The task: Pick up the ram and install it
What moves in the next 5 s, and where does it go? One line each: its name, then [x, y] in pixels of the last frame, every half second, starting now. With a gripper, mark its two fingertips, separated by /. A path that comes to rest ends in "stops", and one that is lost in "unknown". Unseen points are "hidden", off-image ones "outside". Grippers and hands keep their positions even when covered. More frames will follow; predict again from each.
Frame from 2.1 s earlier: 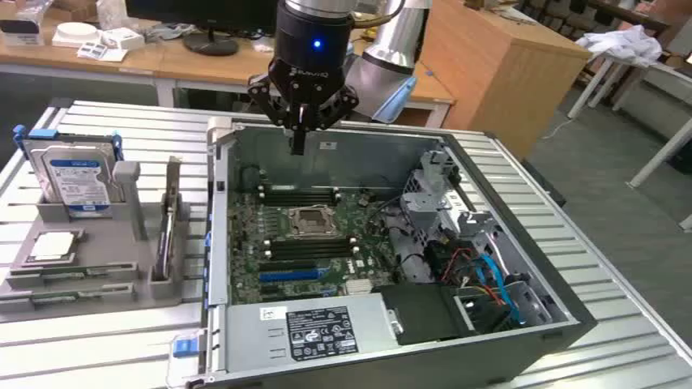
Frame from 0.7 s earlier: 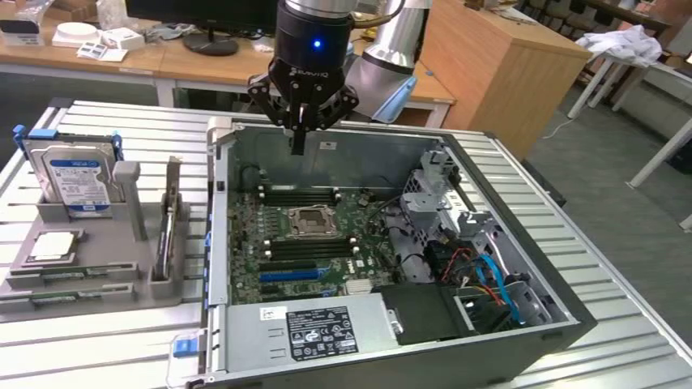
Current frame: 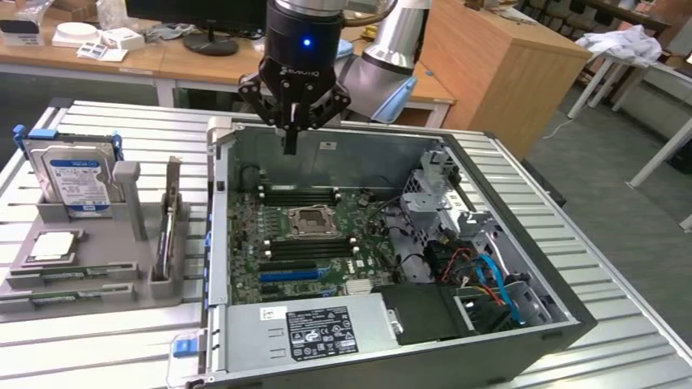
gripper: [288, 150]/[287, 150] [281, 150]/[280, 150] [272, 150]/[271, 150] [264, 150]/[264, 150] [257, 150]/[256, 150] [249, 150]/[248, 150] [240, 150]/[239, 149] [230, 149]/[229, 149] [221, 149]/[220, 149] [211, 149]/[211, 149] [201, 149]/[201, 149]

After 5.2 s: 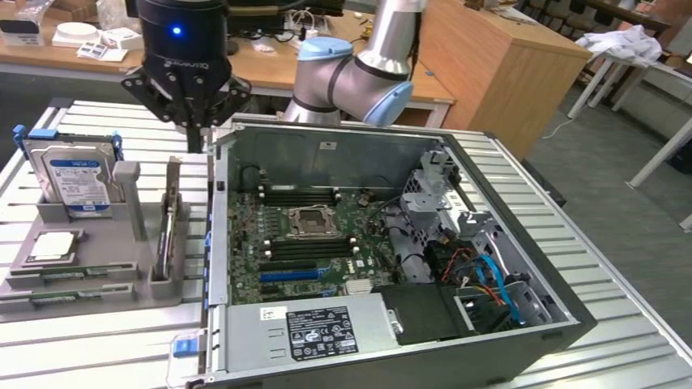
gripper: [197, 149]/[197, 149] [186, 149]/[186, 149] [175, 148]/[175, 148] [165, 148]/[164, 148] [154, 148]/[153, 148] [144, 147]/[143, 147] [133, 147]/[133, 147] [123, 147]/[122, 147] [113, 147]/[113, 147] [104, 147]/[103, 147] [95, 147]/[94, 147]

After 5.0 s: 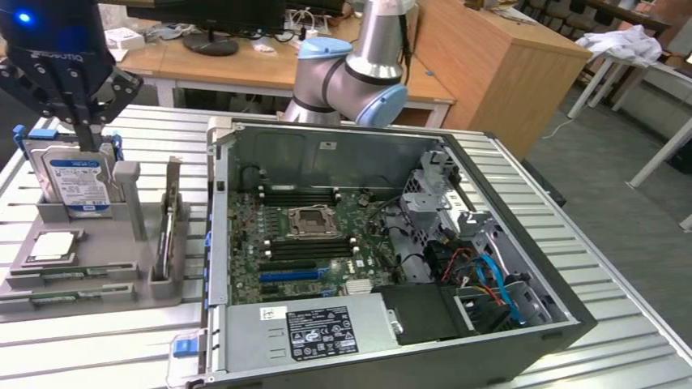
gripper: [95, 147]/[94, 147] [86, 147]/[86, 147] [80, 148]/[79, 148] [73, 148]/[73, 148] [72, 148]/[71, 148] [72, 148]/[71, 148] [70, 151]/[70, 151] [67, 155]/[66, 155] [63, 161]/[63, 161] [60, 166]/[60, 166] [59, 167]/[59, 167]

